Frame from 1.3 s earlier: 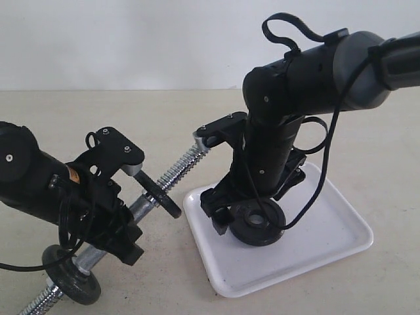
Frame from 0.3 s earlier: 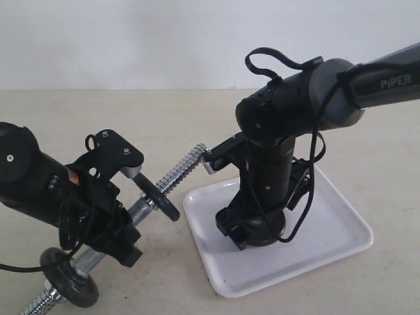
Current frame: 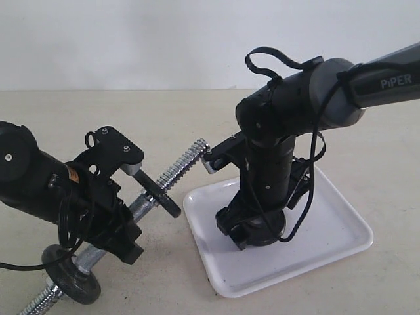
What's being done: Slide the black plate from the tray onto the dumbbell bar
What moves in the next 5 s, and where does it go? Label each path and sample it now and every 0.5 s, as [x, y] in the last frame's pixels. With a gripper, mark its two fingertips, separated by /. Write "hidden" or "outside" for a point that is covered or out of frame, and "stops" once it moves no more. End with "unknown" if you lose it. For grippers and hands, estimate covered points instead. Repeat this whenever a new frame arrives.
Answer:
black weight plate: [257, 222] [256, 223] [255, 224] [255, 226] [255, 226] [262, 223] [266, 197] [265, 157] [236, 127] [218, 109] [215, 108]
chrome dumbbell bar with plates: [114, 234] [114, 233] [114, 233] [114, 233] [114, 233] [114, 234] [113, 236] [110, 239] [105, 237] [103, 235] [107, 231]
robot's left gripper: [128, 222]/[139, 233] [128, 222]/[138, 233] [128, 222]/[138, 233] [128, 222]/[138, 233] [128, 222]/[138, 233] [128, 222]/[138, 233] [125, 227]/[135, 238] [124, 227]/[134, 238] [118, 214]/[128, 228] [115, 224]/[124, 239] [125, 214]/[133, 230]
robot's right gripper: [239, 242]/[284, 206] [235, 243]/[281, 208] [232, 246]/[279, 214] [235, 245]/[276, 218] [235, 246]/[277, 219] [239, 247]/[281, 219] [245, 219]/[290, 190] [237, 170]/[288, 143] [196, 139]/[251, 122] [181, 116]/[239, 103] [175, 115]/[234, 104]

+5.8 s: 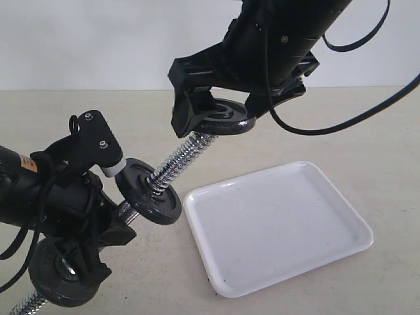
black weight plate: [220, 117] [213, 121] [197, 113] [174, 113] [151, 152] [133, 184] [135, 186] [138, 188] [144, 182] [127, 173] [106, 166]
chrome dumbbell bar with plates: [108, 232] [109, 226] [104, 220] [97, 218] [95, 230] [94, 240] [95, 241] [96, 242] [103, 241] [97, 231] [94, 222]
robot's left gripper: [125, 215]/[133, 231] [127, 208]/[135, 224] [126, 203]/[134, 218] [120, 185]/[129, 201] [120, 194]/[129, 210] [112, 228]/[119, 248] [112, 229]/[118, 248] [118, 223]/[126, 240] [129, 221]/[141, 230] [100, 209]/[115, 211] [97, 214]/[112, 210]
robot's right gripper: [181, 126]/[241, 114] [170, 129]/[231, 121] [162, 126]/[222, 117] [124, 112]/[191, 113] [125, 121]/[189, 118] [117, 112]/[191, 109] [198, 111]/[249, 94] [260, 109]/[260, 108] [273, 171]/[273, 171] [269, 230]/[269, 229] [281, 253]/[281, 253]

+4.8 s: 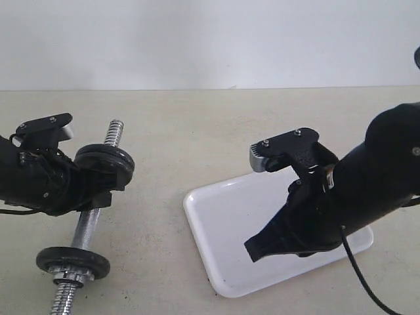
black weight plate: [106, 161] [106, 173] [123, 176] [140, 180] [148, 181] [156, 180] [157, 179] [154, 180] [148, 181] [140, 183] [140, 183]
chrome dumbbell bar with plates: [89, 219] [102, 226] [127, 233] [151, 240] [160, 243] [169, 240] [170, 239] [166, 241] [159, 243] [151, 247] [151, 246]
robot's left gripper: [95, 199]/[110, 197] [105, 214]/[120, 207] [139, 228]/[153, 219] [156, 236]/[170, 226] [160, 237]/[174, 226] [145, 229]/[190, 196] stops
robot's right gripper: [277, 245]/[277, 245] [289, 267]/[289, 267] [286, 268]/[287, 268] [287, 275]/[287, 275] [295, 293]/[296, 293] stops

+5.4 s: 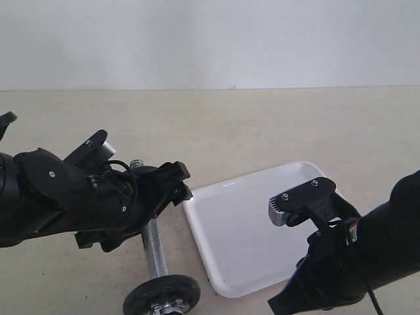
black weight plate: [140, 183] [141, 183] [156, 180] [157, 180] [154, 181] [150, 182] [148, 183] [146, 183] [149, 183] [150, 182] [143, 184]
chrome dumbbell bar with plates: [152, 246] [153, 246] [168, 240] [169, 240] [166, 241] [162, 243] [159, 244] [156, 245] [159, 244] [161, 243] [154, 245]
robot's left gripper: [144, 226]/[190, 194] [143, 226]/[189, 194] [149, 221]/[182, 201] [150, 221]/[183, 202] [149, 221]/[183, 202] [149, 221]/[183, 202] [147, 225]/[181, 206] [146, 226]/[180, 207] [145, 219]/[180, 202] [137, 162]/[173, 148] [49, 25]/outside

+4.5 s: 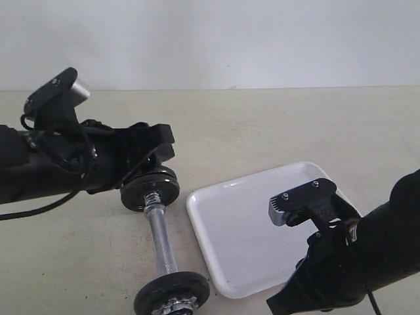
black weight plate: [150, 182] [143, 184] [136, 186] [134, 186] stops
chrome dumbbell bar with plates: [161, 243] [154, 245] [146, 247] [144, 248] stops
robot's left gripper: [137, 162]/[173, 148] [49, 25]/outside outside outside outside outside outside outside outside outside outside
robot's right gripper: [294, 295]/[294, 295] [293, 294]/[293, 294] [289, 294]/[289, 294] [290, 300]/[290, 300] [291, 304]/[292, 304] [307, 311]/[307, 311] [304, 300]/[305, 300] [299, 264]/[299, 264] [253, 189]/[254, 189] [250, 211]/[250, 211] [250, 211]/[250, 211]

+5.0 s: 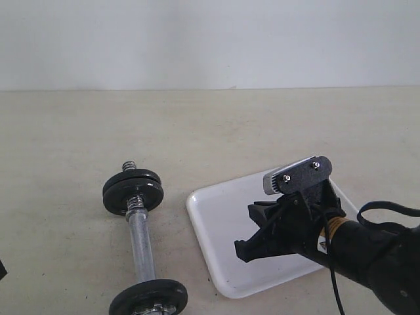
robot's right gripper: [250, 211]/[250, 211] [250, 211]/[250, 211] [260, 100]/[261, 100] outside outside outside outside outside outside outside outside

